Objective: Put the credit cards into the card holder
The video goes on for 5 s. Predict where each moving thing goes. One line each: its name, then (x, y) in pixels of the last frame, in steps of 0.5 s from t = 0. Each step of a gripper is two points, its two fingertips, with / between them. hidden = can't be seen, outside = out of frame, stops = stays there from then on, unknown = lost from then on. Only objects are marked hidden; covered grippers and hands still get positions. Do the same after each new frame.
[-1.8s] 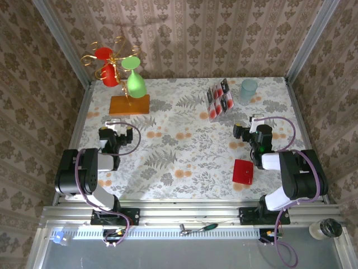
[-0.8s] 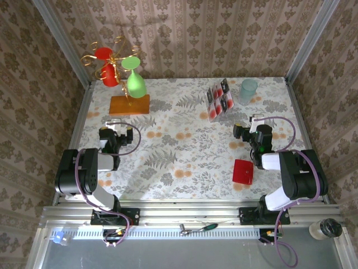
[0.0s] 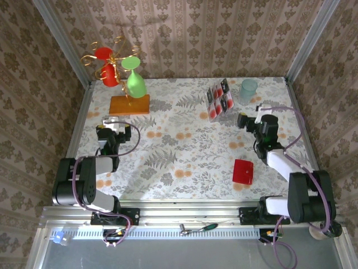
red card holder: (243, 171) (243, 171) (243, 171) (242, 171) (237, 169) (229, 165) (229, 165) (228, 164) (226, 162) (222, 159) (214, 150)
robot's left gripper: (105, 125)/(125, 125) (105, 119)/(126, 115) (138, 135)/(159, 135) (143, 137)/(164, 138) (145, 138)/(165, 139) (147, 139)/(167, 140) (153, 137)/(172, 139) (155, 137)/(174, 139) (157, 138)/(176, 140) (158, 138)/(177, 141) (152, 131)/(171, 129)
robot's right gripper: (243, 114)/(263, 115) (251, 120)/(267, 130) (240, 153)/(255, 163) (240, 163)/(255, 174) (232, 161)/(245, 171) (226, 156)/(238, 166) (228, 161)/(239, 170) (230, 163)/(237, 169) (227, 162)/(232, 167) (226, 162)/(228, 163) (220, 152)/(220, 152)

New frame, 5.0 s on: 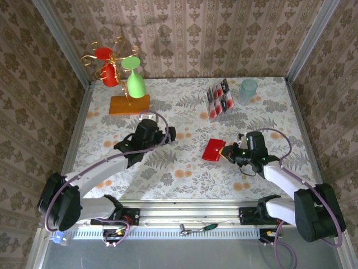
red card holder: (214, 150) (183, 139) (168, 133) (166, 132) (165, 133) (167, 135) (169, 136) (169, 137) (170, 135) (172, 129) (173, 123)
robot's left gripper: (152, 131)/(172, 130) (155, 125)/(169, 122) (158, 128)/(166, 123) (161, 124)/(166, 121) (164, 122)/(164, 121) (166, 126)/(167, 126) (165, 126)/(166, 125) (166, 126)/(167, 125) (168, 129)/(169, 128) (169, 120)/(170, 119) (170, 112)/(170, 111)
robot's right gripper: (220, 152)/(220, 152) (185, 134)/(185, 135) (176, 134)/(177, 134) (174, 133)/(174, 133) (174, 134)/(174, 134) (175, 132)/(184, 133) (169, 140)/(180, 138) (171, 136)/(177, 135) (187, 140)/(189, 140) (185, 131)/(196, 135) (183, 121)/(188, 124)

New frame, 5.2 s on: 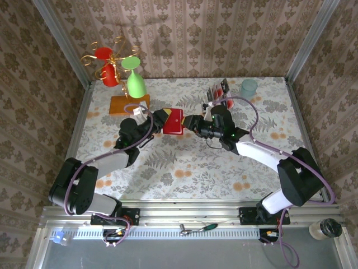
red card holder: (173, 122) (173, 121) (175, 122) (175, 120) (175, 119) (176, 117) (177, 117) (178, 118) (178, 118) (178, 126) (178, 139)
robot's left gripper: (170, 111)/(170, 111) (170, 111)/(171, 110) (171, 111)/(171, 110) (171, 110)/(171, 109) (171, 109)/(171, 108) (171, 107)/(171, 106) (171, 107)/(171, 106) (172, 108)/(172, 107) (173, 109)/(173, 108) (158, 117)/(162, 109) (161, 120)/(180, 119)
robot's right gripper: (182, 122)/(186, 125) (183, 122)/(186, 126) (185, 121)/(188, 124) (183, 120)/(185, 123) (182, 118)/(184, 121) (182, 116)/(182, 118) (182, 117)/(182, 118) (183, 118)/(184, 119) (183, 118)/(183, 119) (183, 126)/(184, 126) (182, 140)/(183, 140)

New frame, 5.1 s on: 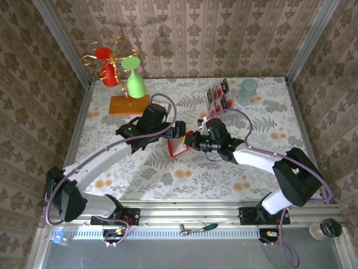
red card holder: (178, 143) (177, 146) (174, 152) (173, 155) stops
robot's left gripper: (162, 125)/(181, 126) (145, 143)/(165, 147) (141, 146)/(161, 150) (141, 150)/(160, 154) (141, 148)/(159, 153) (141, 148)/(160, 153) (147, 145)/(166, 149) (170, 141)/(187, 140) (162, 154)/(179, 153) (160, 156)/(177, 157) (161, 153)/(178, 154)
robot's right gripper: (183, 140)/(184, 140) (187, 141)/(188, 141) (182, 150)/(183, 150) (184, 151)/(189, 154) (191, 144)/(197, 146) (190, 152)/(190, 152) (192, 153)/(193, 154) (192, 153)/(192, 154) (193, 154)/(193, 154) (194, 155)/(194, 155) (188, 144)/(188, 144)

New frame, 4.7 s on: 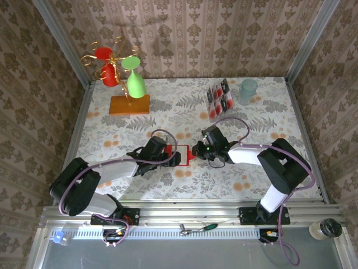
robot's left gripper: (160, 156)/(177, 156) (160, 153)/(178, 154) (158, 156)/(175, 157) (158, 156)/(176, 157) (158, 155)/(176, 156) (159, 154)/(173, 155) (160, 153)/(173, 153) (160, 153)/(173, 153) (160, 153)/(173, 153) (158, 155)/(174, 155) (142, 147)/(160, 144)
robot's right gripper: (192, 152)/(193, 152) (185, 143)/(186, 143) (183, 146)/(184, 147) (181, 147)/(182, 148) (178, 147)/(180, 148) (178, 147)/(179, 147) (174, 142)/(182, 144) (175, 143)/(184, 147) (173, 143)/(181, 146) (171, 143)/(179, 146) (161, 140)/(171, 143)

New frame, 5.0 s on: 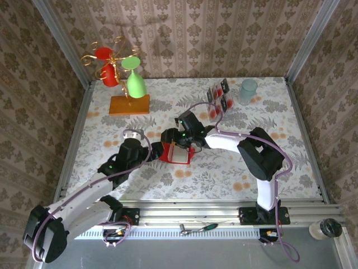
red card holder: (175, 153) (174, 153) (174, 153) (175, 153) (175, 153) (175, 155) (177, 158) (180, 160) stops
robot's left gripper: (142, 147)/(160, 144) (136, 150)/(154, 146) (137, 152)/(155, 148) (144, 142)/(162, 140) (148, 139)/(167, 141) (144, 148)/(163, 150) (144, 155)/(163, 155) (147, 158)/(165, 158) (147, 158)/(166, 158) (148, 153)/(168, 153) (151, 150)/(170, 151)
robot's right gripper: (162, 140)/(171, 143) (157, 142)/(166, 147) (158, 142)/(167, 146) (175, 136)/(186, 139) (190, 146)/(201, 148) (194, 152)/(195, 152) (198, 155)/(198, 155) (199, 156)/(200, 156) (198, 154)/(207, 154) (207, 121)/(228, 122) (207, 108)/(227, 110)

